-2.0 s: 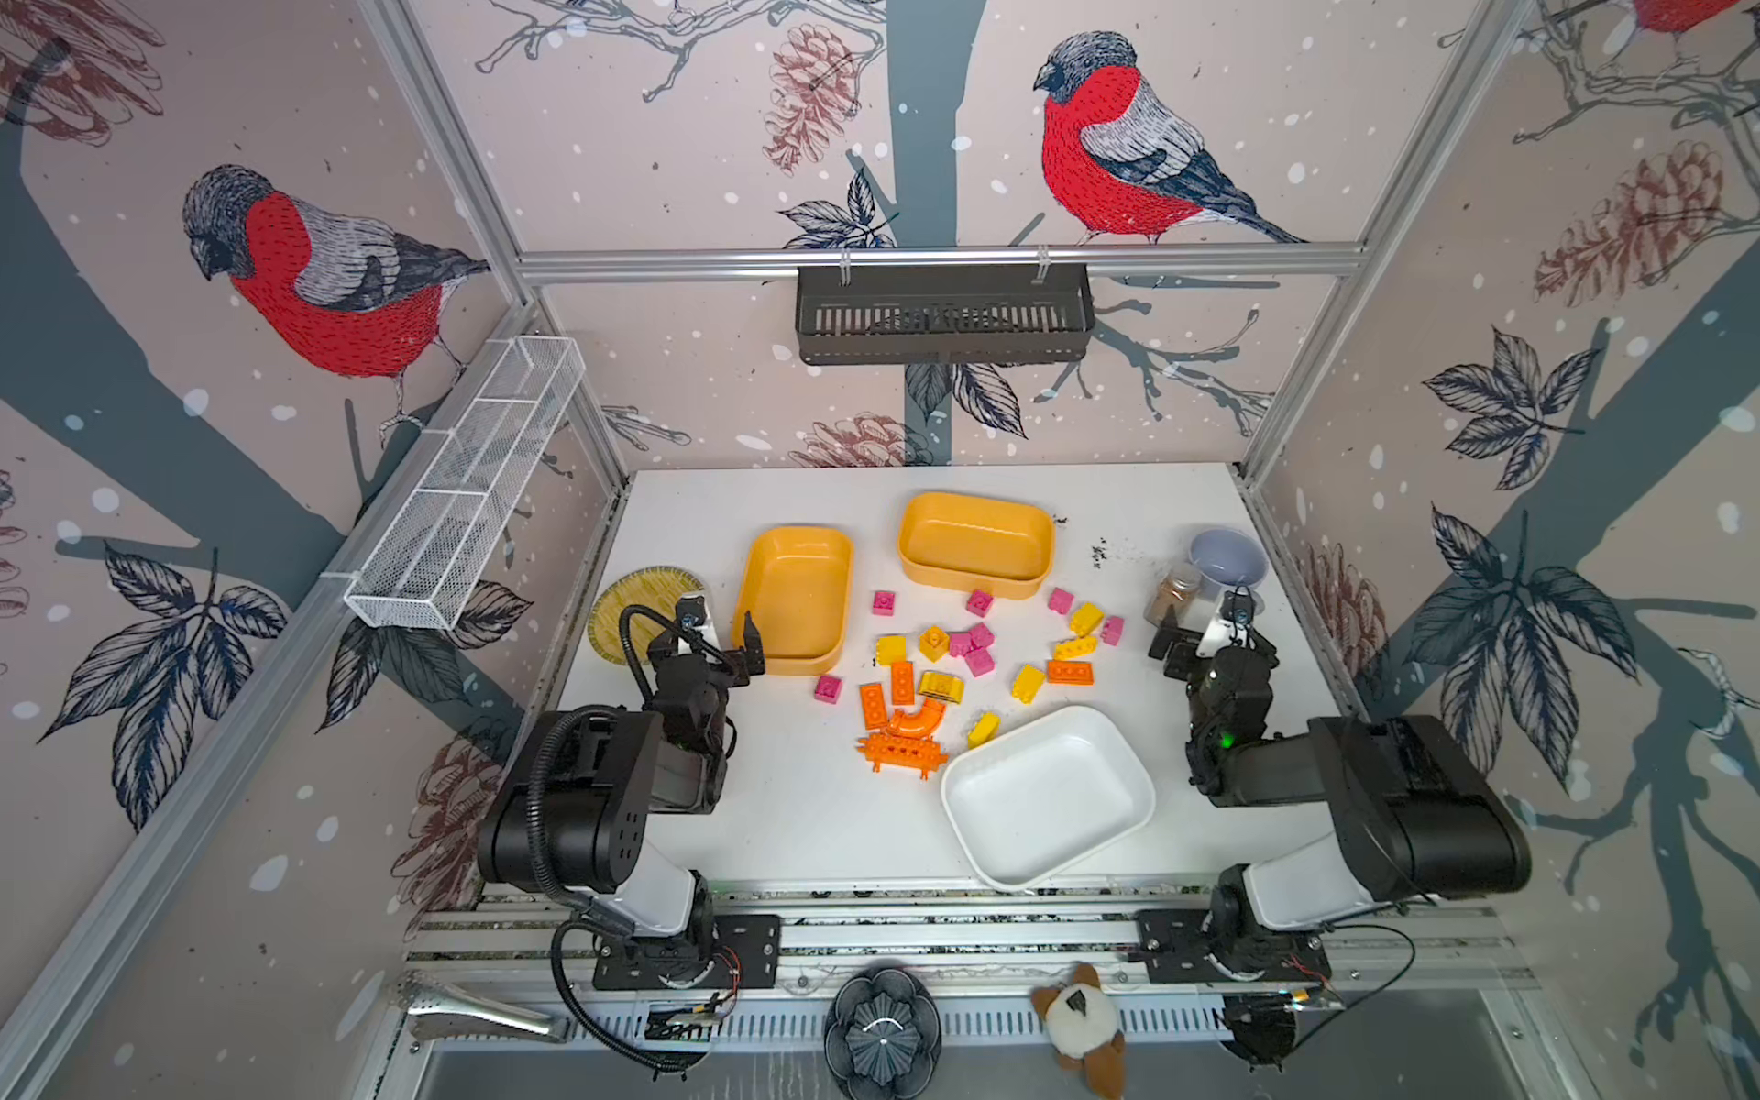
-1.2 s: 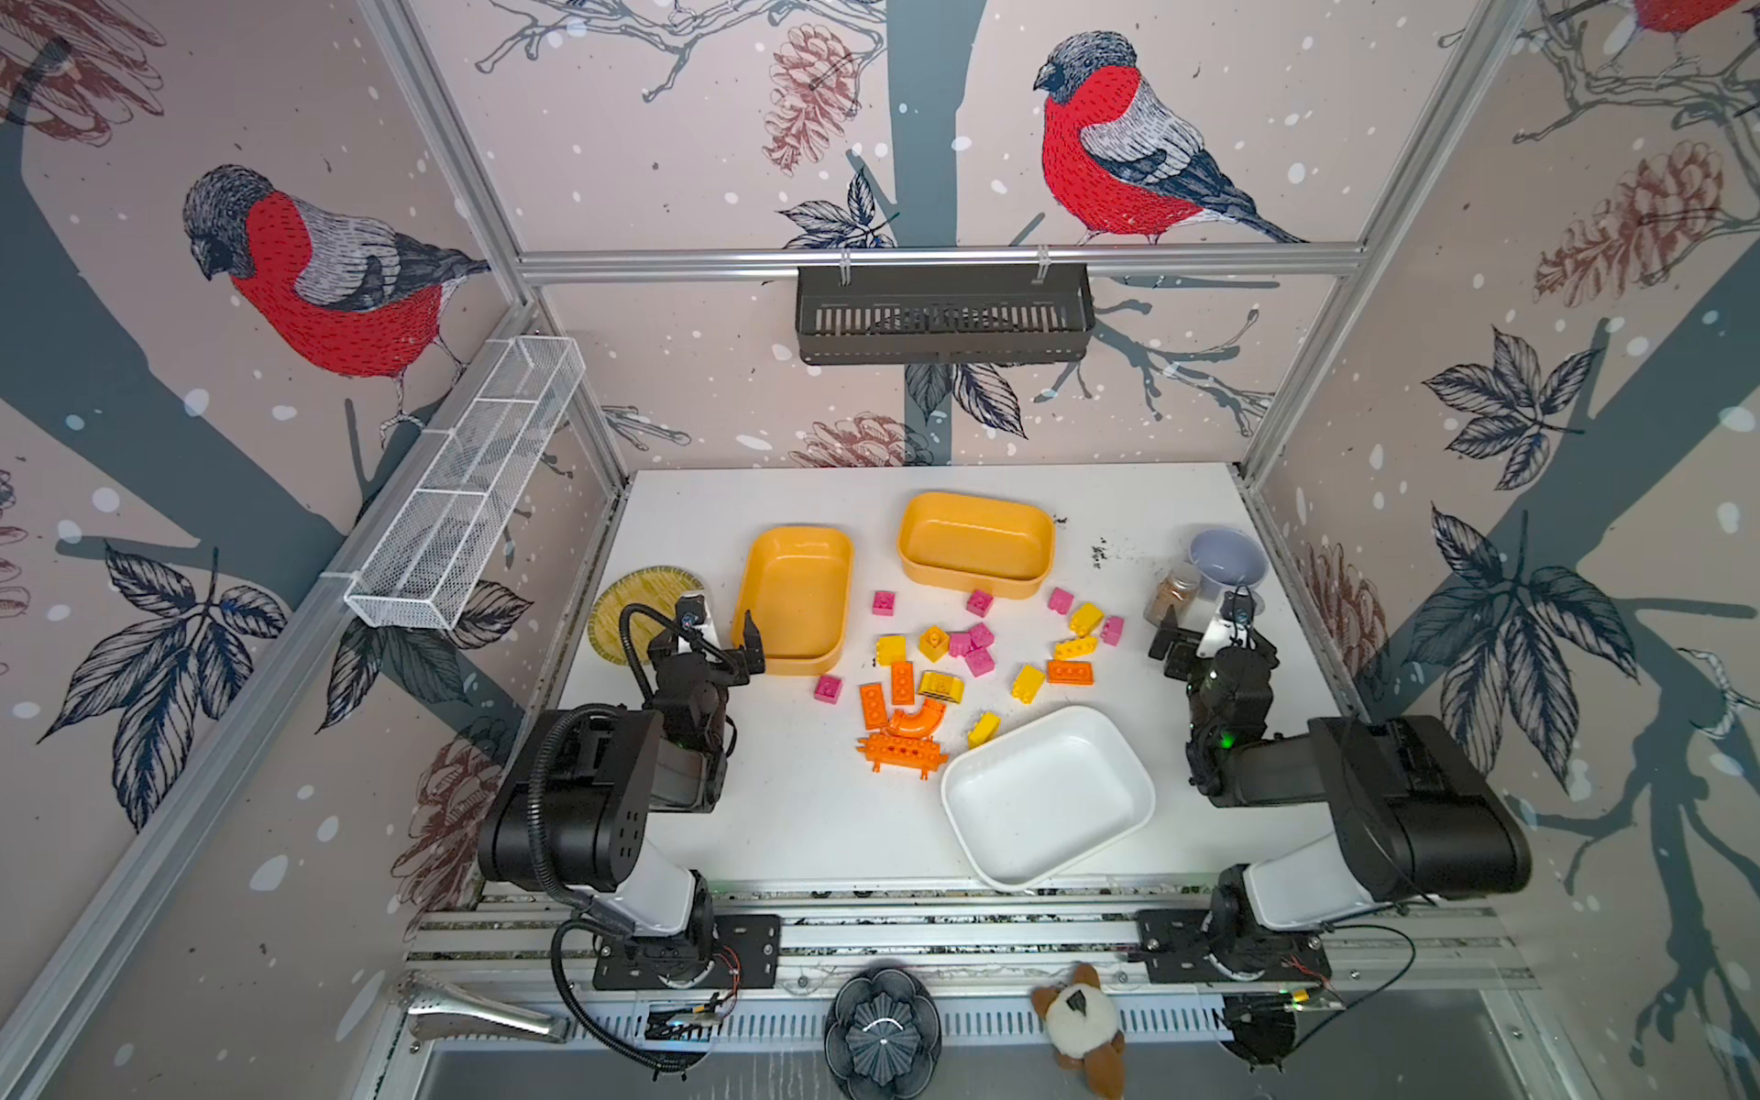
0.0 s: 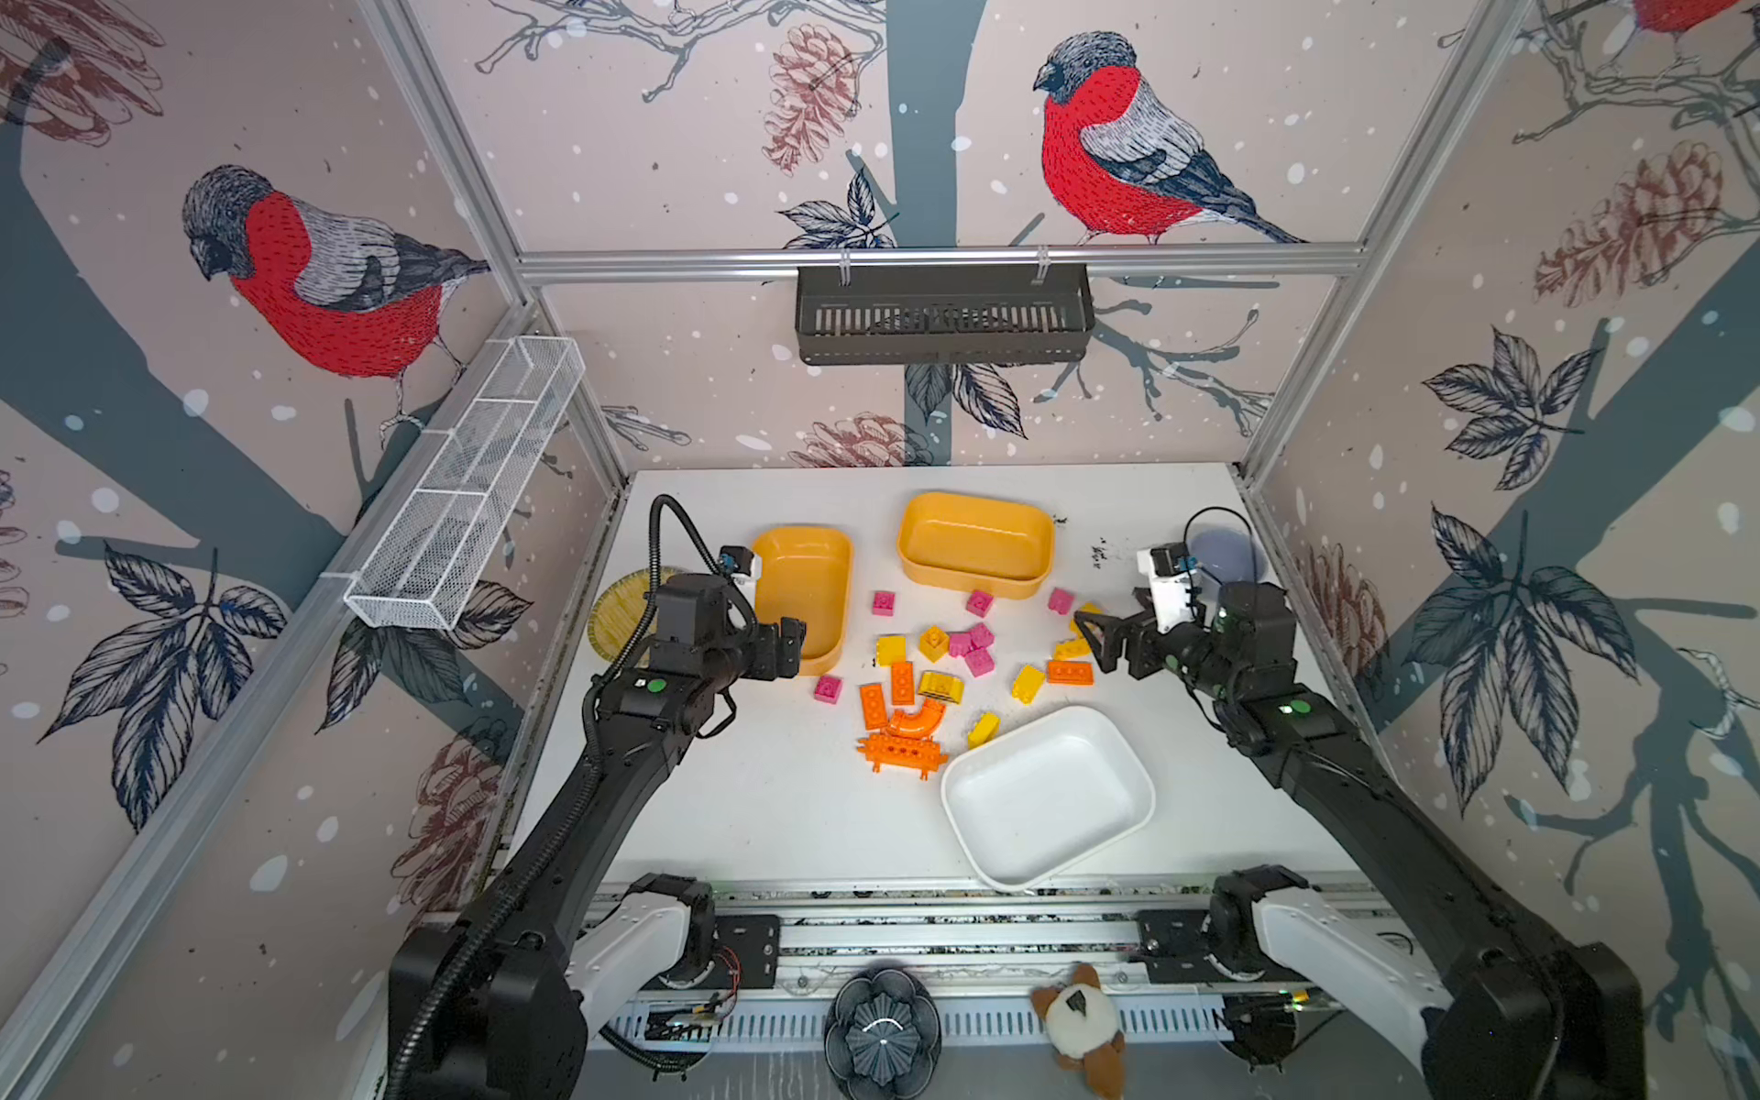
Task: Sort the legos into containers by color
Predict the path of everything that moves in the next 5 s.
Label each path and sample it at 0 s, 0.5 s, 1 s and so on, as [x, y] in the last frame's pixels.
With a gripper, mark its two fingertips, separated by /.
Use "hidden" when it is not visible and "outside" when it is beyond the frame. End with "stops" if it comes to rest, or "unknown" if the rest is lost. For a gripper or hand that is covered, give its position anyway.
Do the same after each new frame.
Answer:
robot's left gripper: [743, 621]/[804, 627] [803, 694]/[854, 706] [812, 680]/[858, 692] [805, 696]/[846, 700] [820, 688]/[850, 693] [834, 684]/[853, 687] [818, 614]/[838, 615] [785, 571]/[803, 570] [773, 561]/[819, 561] [860, 580]/[906, 581] [869, 595]/[906, 598]
robot's right gripper: [1080, 614]/[1136, 591] [1045, 666]/[1093, 636] [1047, 682]/[1095, 652] [1052, 683]/[1101, 656] [1052, 681]/[1103, 654] [1045, 688]/[1091, 660] [1020, 702]/[1051, 663] [987, 700]/[1013, 658] [993, 700]/[1022, 656] [1012, 679]/[1047, 642] [1021, 670]/[1056, 634]

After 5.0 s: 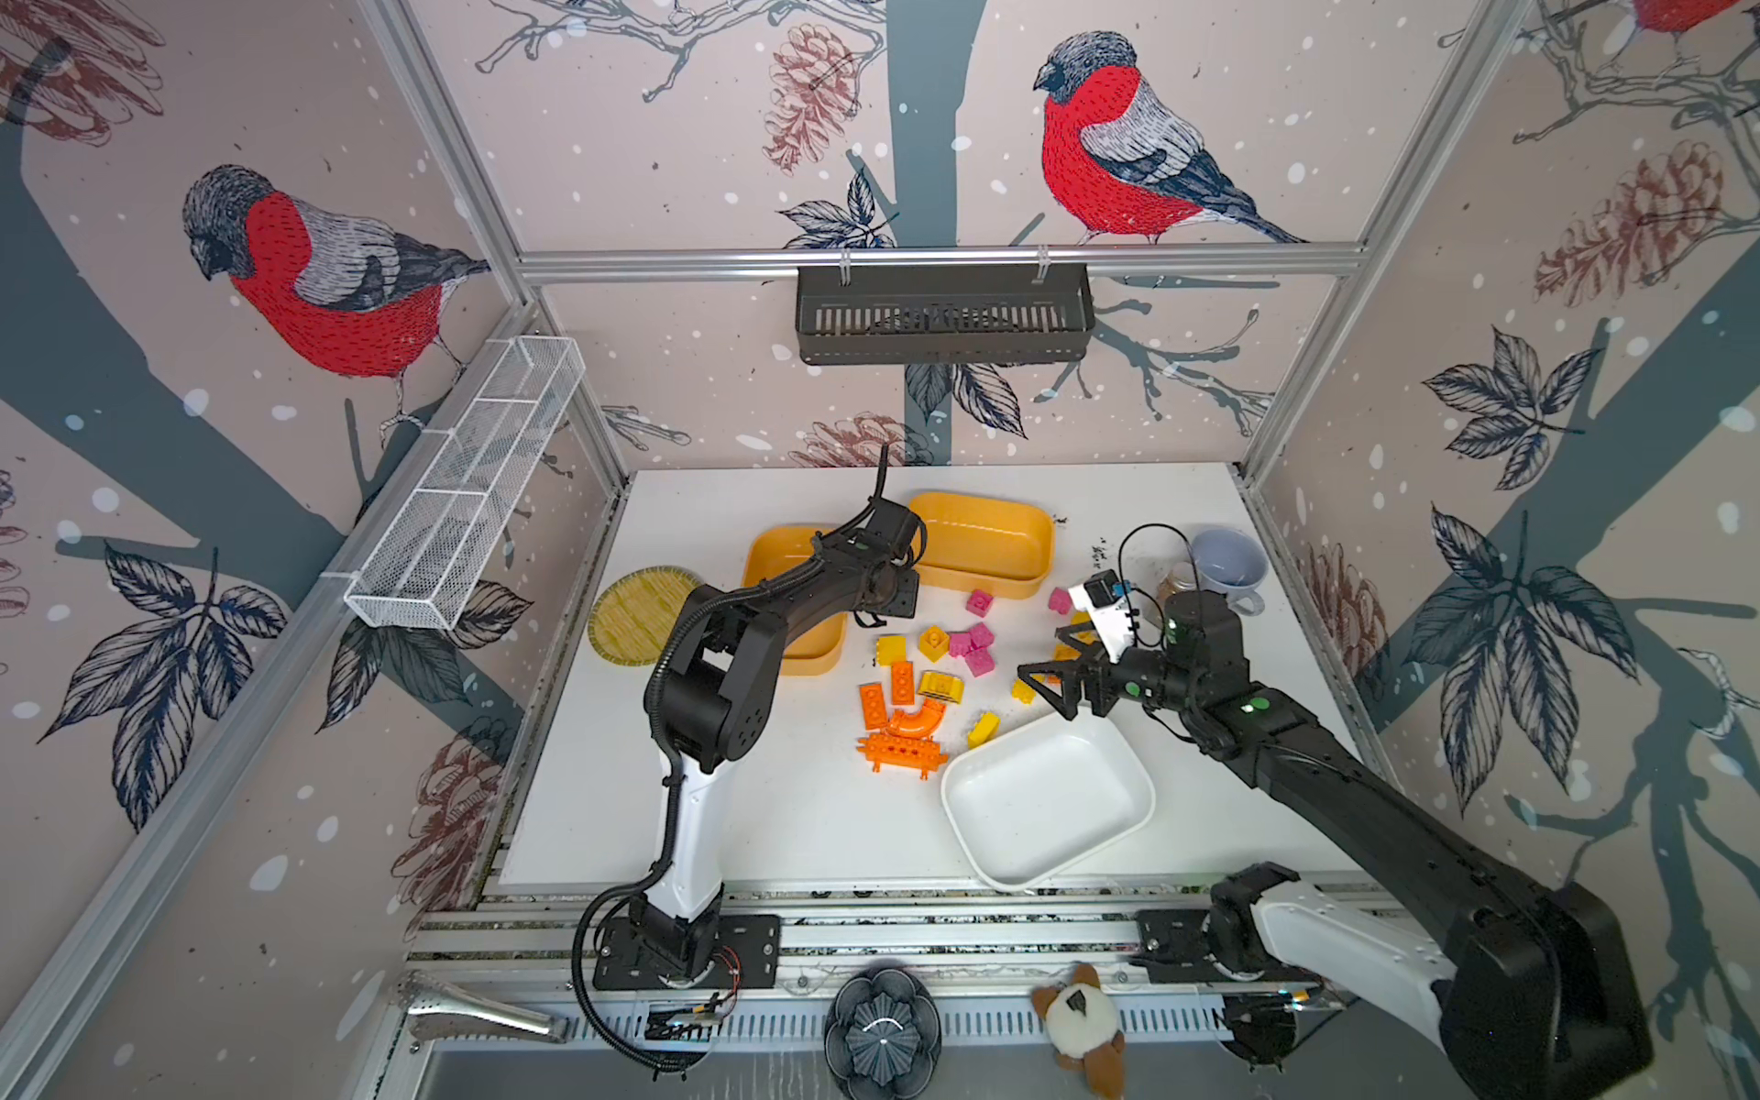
robot's left gripper: [869, 595]/[906, 600] [880, 605]/[899, 607] [868, 551]/[889, 553] [783, 552]/[804, 552] [756, 551]/[799, 553] [837, 581]/[885, 585] [889, 606]/[913, 638] [881, 630]/[898, 660] [885, 630]/[898, 652] [894, 617]/[904, 632] [924, 530]/[940, 540]

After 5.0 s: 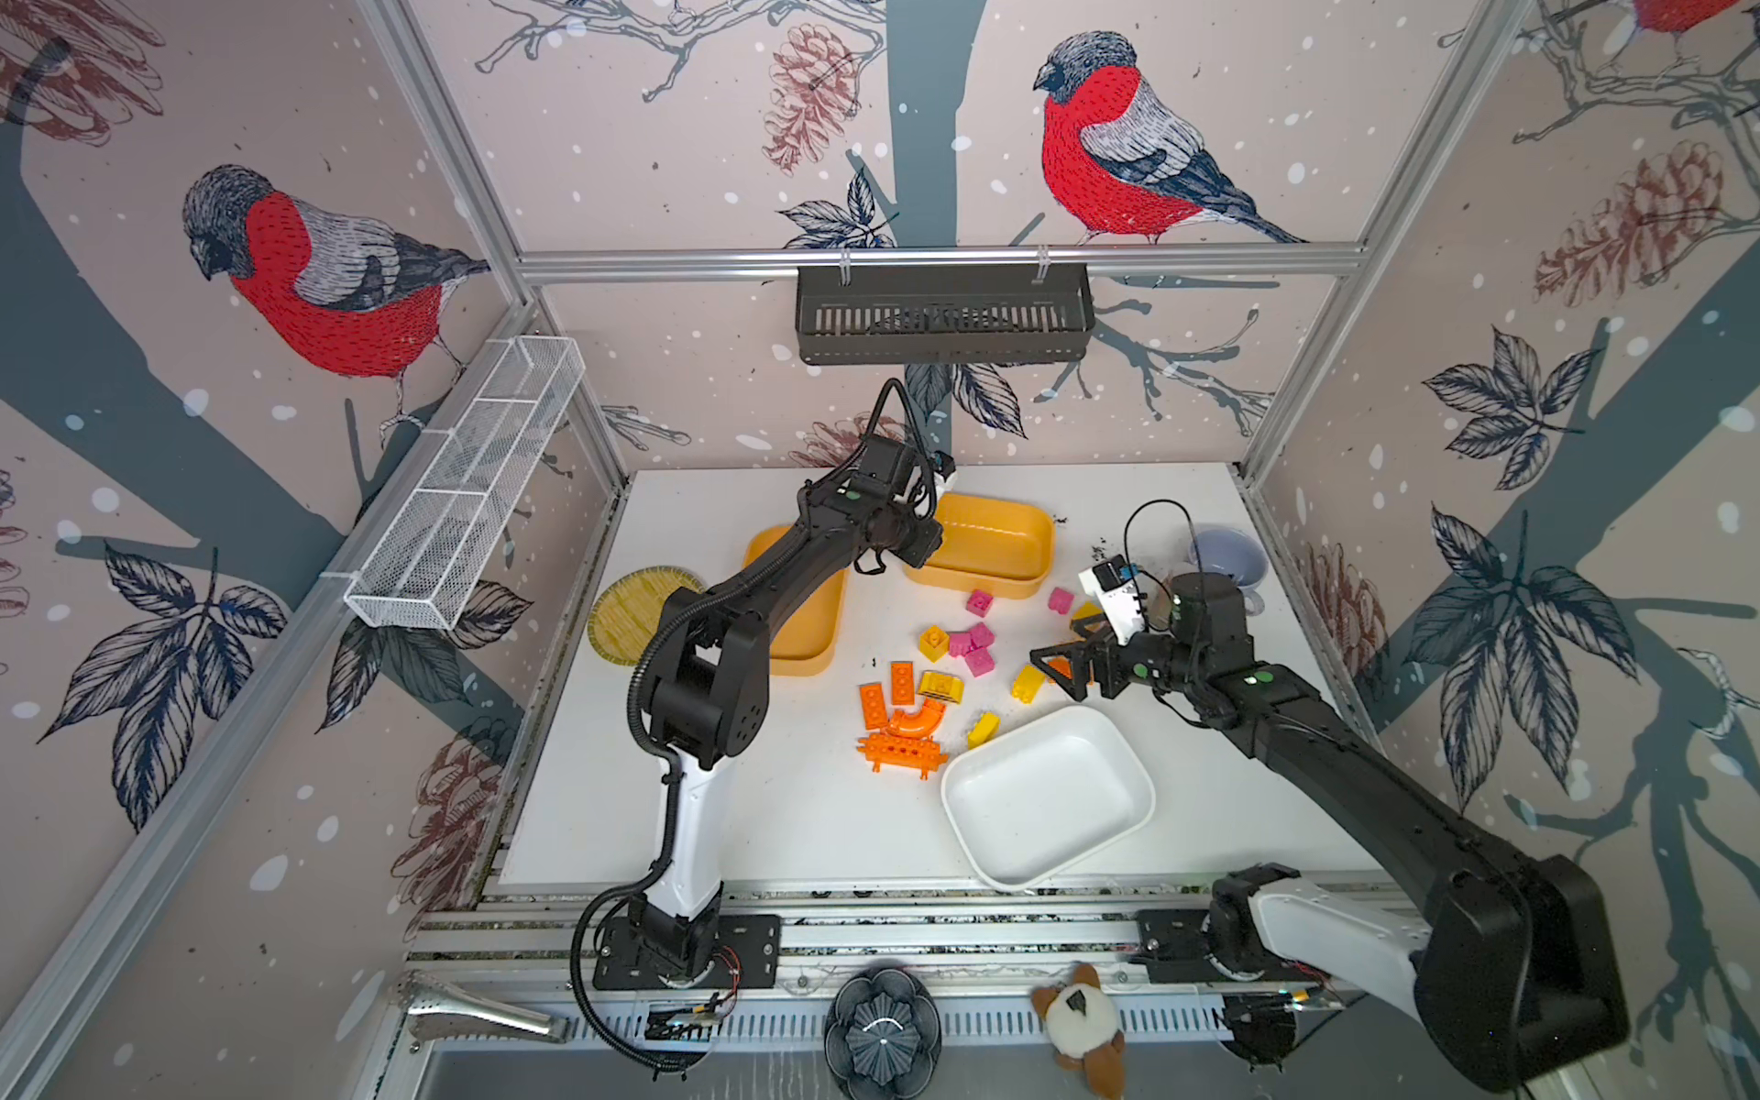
orange rectangular brick: [872, 704] [872, 704] [872, 704] [872, 704] [872, 704] [872, 704] [889, 682] [944, 703] [975, 783] [984, 818] [985, 819]
robot's left gripper: [923, 533]/[939, 544] [922, 512]/[946, 521] [896, 528]/[936, 538] [858, 657]/[901, 658] [851, 697]/[888, 695] [852, 703]/[884, 703] [866, 694]/[885, 694] [943, 671]/[965, 674] [975, 777]/[998, 785] [938, 707]/[981, 713] [886, 678]/[920, 680]

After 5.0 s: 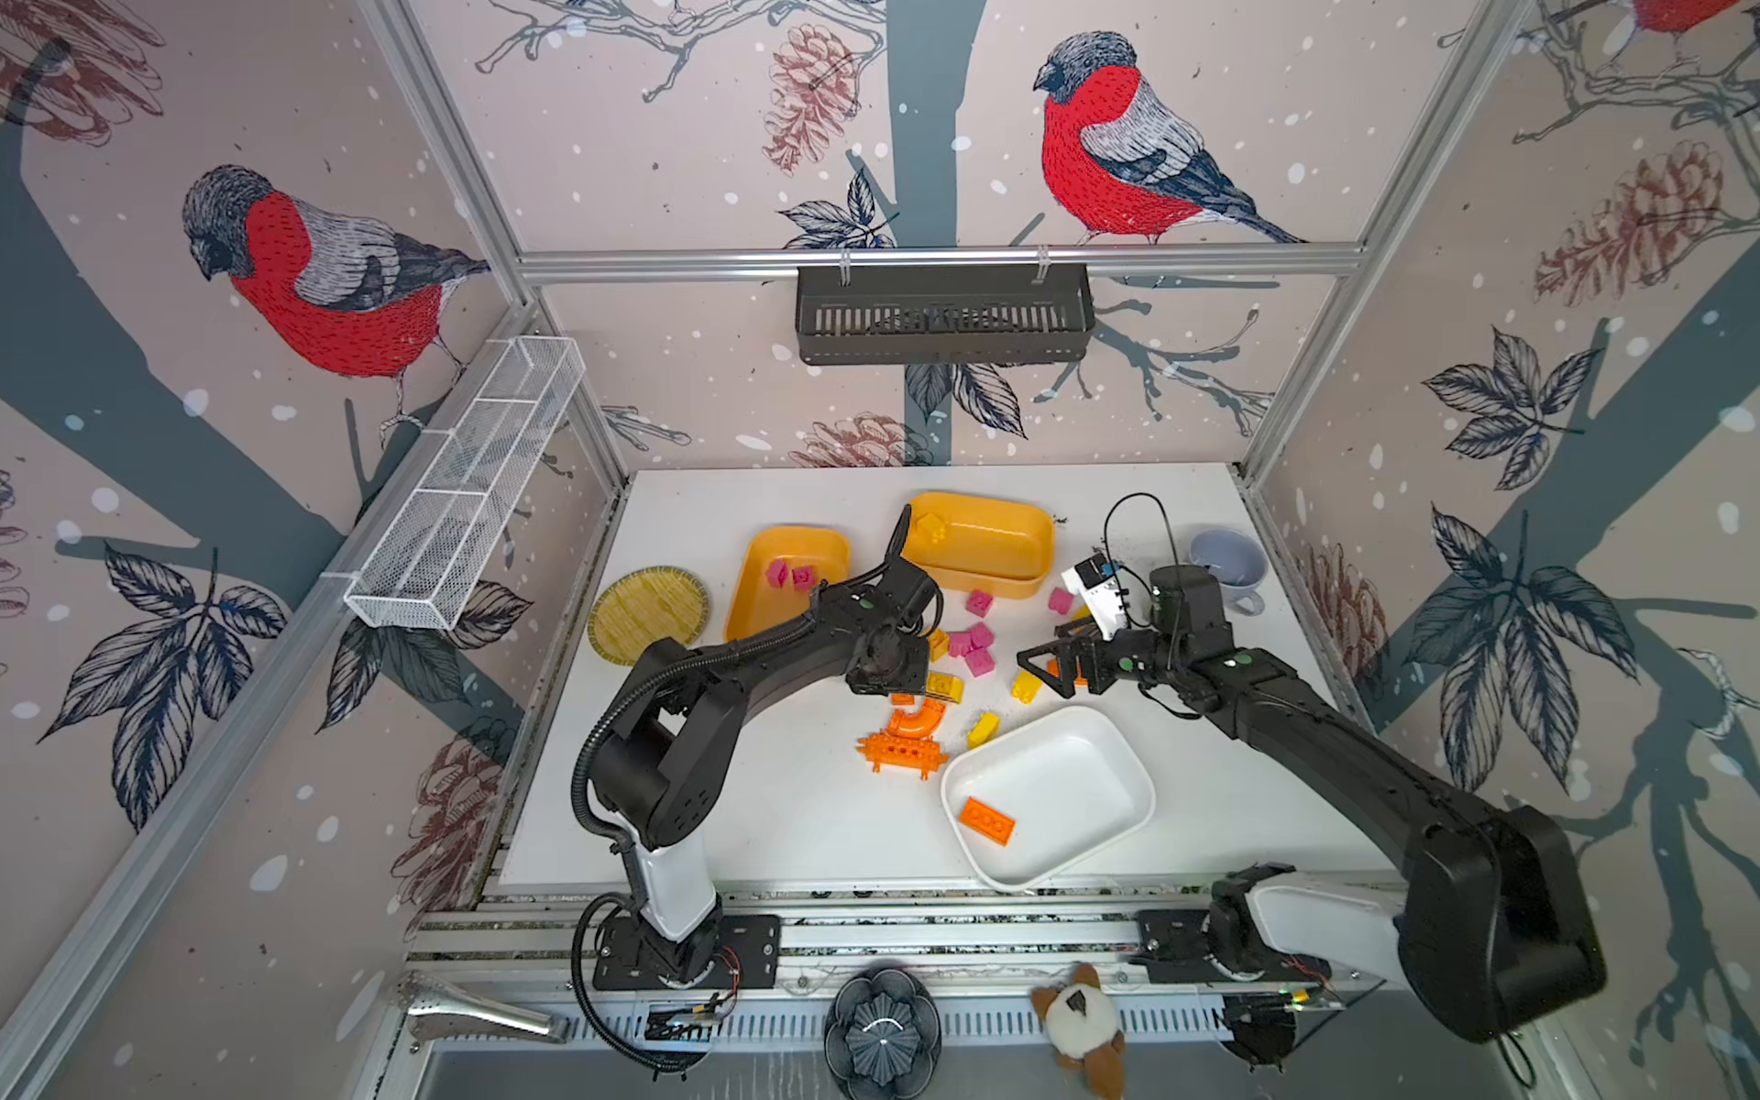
orange rectangular brick: [902, 682] [902, 682] [903, 680] [918, 650] [957, 703] [999, 773] stops
robot's left gripper: [885, 677]/[920, 680] [888, 679]/[918, 681] [891, 680]/[910, 683] [916, 638]/[937, 641] [962, 695]/[983, 699] [999, 761]/[1020, 768] [973, 708]/[1013, 724] [912, 675]/[949, 699] [922, 696]/[950, 724] [923, 705]/[938, 722] [947, 674]/[963, 690]

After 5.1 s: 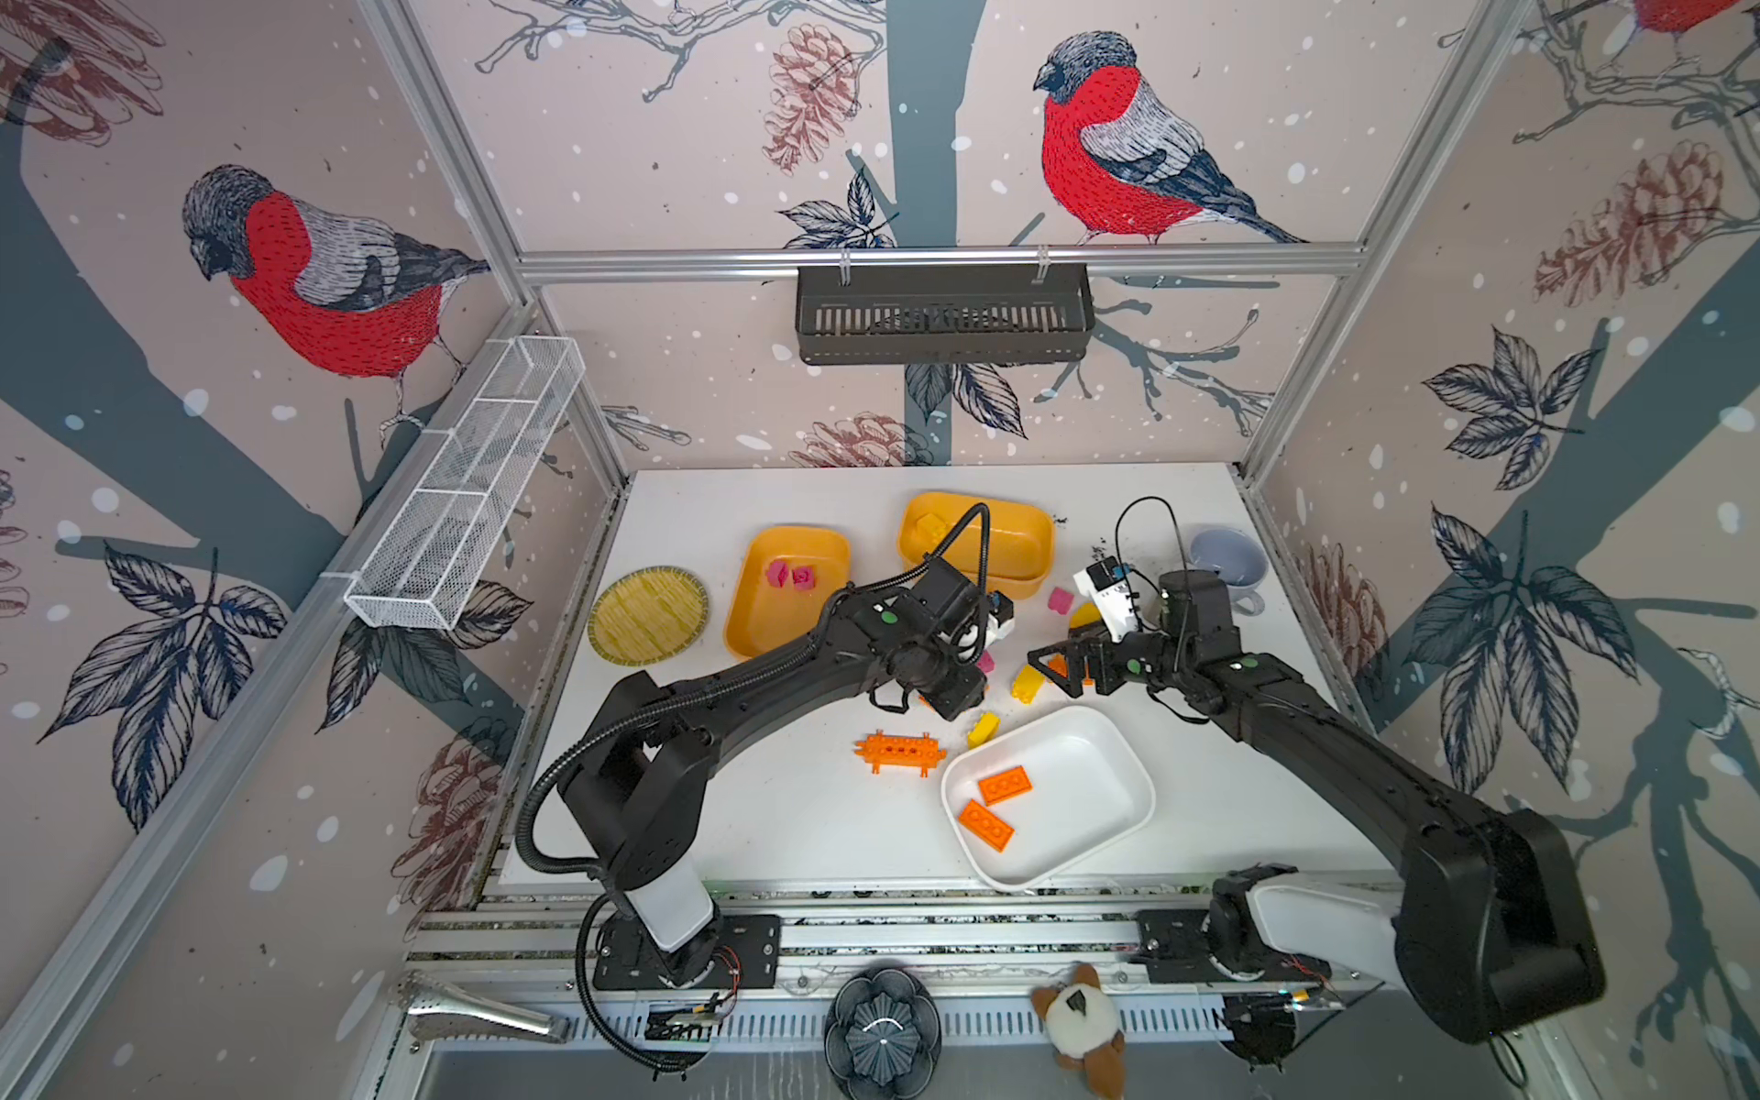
orange curved piece: hidden [1023, 789] [1025, 805] [1028, 821] [1029, 828] [1029, 828] [1029, 828] [1029, 828] [1020, 841] stops
long orange piece with pegs: [902, 751] [902, 751] [902, 751] [902, 751] [902, 751] [902, 745] [959, 743] [1053, 754] [1056, 784] stops
robot's left gripper: [961, 683]/[978, 699] [1019, 780]/[1035, 797] [1015, 754]/[1048, 787] [902, 706]/[928, 747] [894, 723]/[909, 763] [899, 744]/[906, 765] [939, 685]/[949, 707] [1045, 753]/[1058, 772] [1027, 730]/[1056, 765] [906, 632]/[943, 652] [904, 627]/[941, 648]

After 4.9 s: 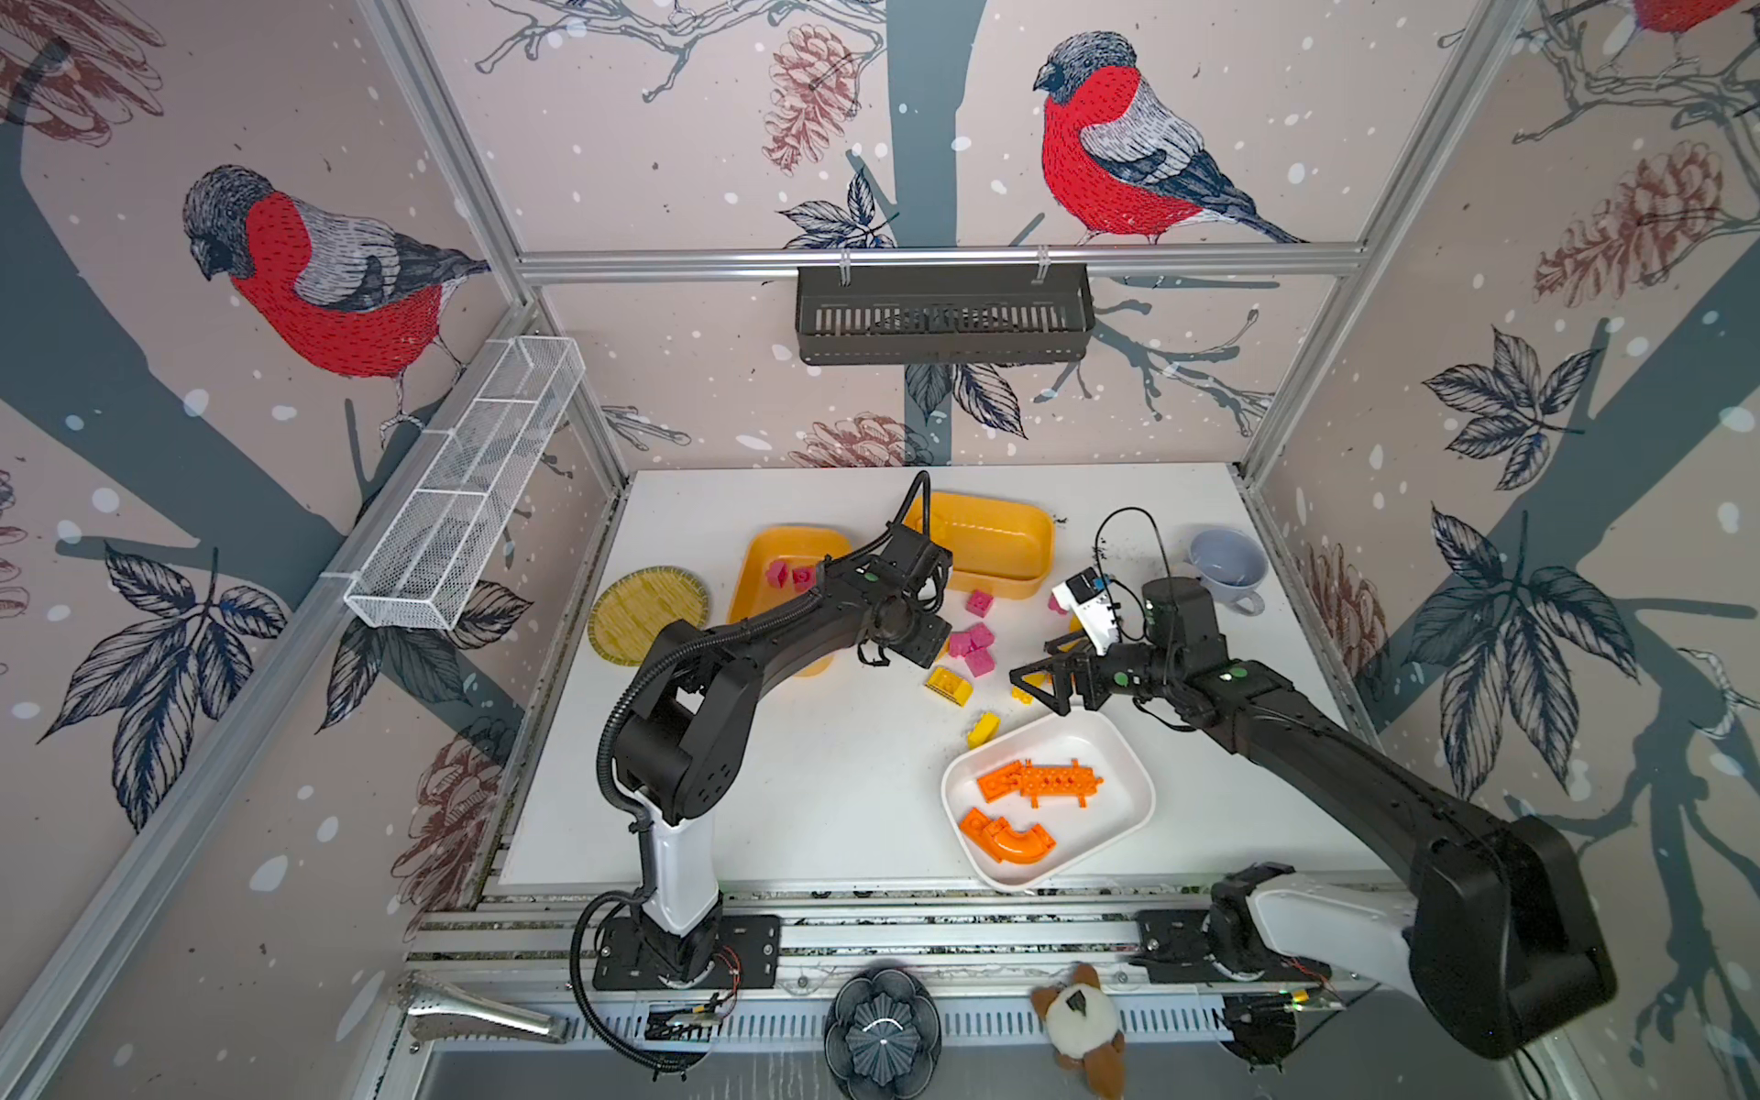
robot's left gripper: [902, 627]/[939, 648] [922, 638]/[950, 657] [939, 605]/[955, 616] [950, 537]/[968, 545] [931, 508]/[968, 521] [940, 591]/[979, 611] [947, 663]/[961, 701] [950, 666]/[955, 705] [956, 664]/[959, 692] [946, 667]/[950, 686] [957, 566]/[967, 583]

